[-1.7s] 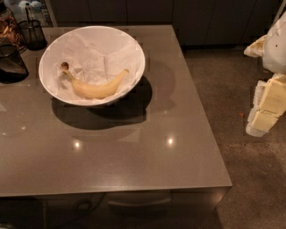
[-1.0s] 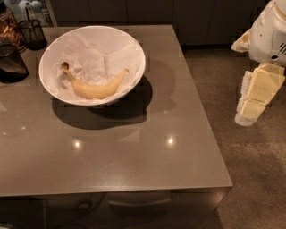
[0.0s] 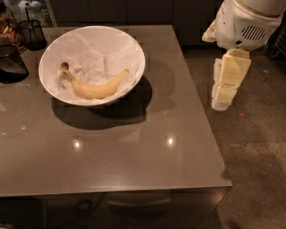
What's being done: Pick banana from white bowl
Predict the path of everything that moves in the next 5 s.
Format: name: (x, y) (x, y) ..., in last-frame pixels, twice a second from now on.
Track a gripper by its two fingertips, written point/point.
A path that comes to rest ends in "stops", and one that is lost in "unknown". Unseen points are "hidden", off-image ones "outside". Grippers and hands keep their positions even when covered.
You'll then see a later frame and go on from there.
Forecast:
robot gripper: (222, 103)/(219, 108) (200, 90)/(197, 95) (176, 74)/(173, 79) (159, 67)/(157, 72) (146, 65)/(144, 69) (134, 67)/(133, 71) (124, 70)/(124, 72) (117, 75)/(116, 74) (111, 80)/(110, 75) (107, 84)/(106, 76) (103, 89)/(103, 78)

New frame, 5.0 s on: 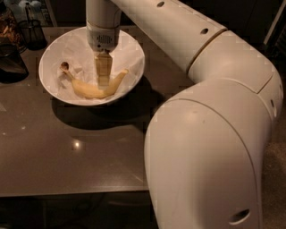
yellow banana: (94, 88) (94, 88) (94, 88) (94, 88) (94, 88) (94, 87) (94, 86) (93, 84) (90, 78) (88, 73) (86, 76)
robot gripper: (103, 89)/(103, 78) (102, 92)/(102, 79) (100, 96)/(100, 81) (99, 99)/(100, 83) (100, 99)/(101, 84) (100, 98)/(100, 85) (100, 97)/(100, 87) (99, 95)/(99, 86) (97, 91)/(97, 82) (94, 88)/(94, 78) (93, 93)/(93, 82)

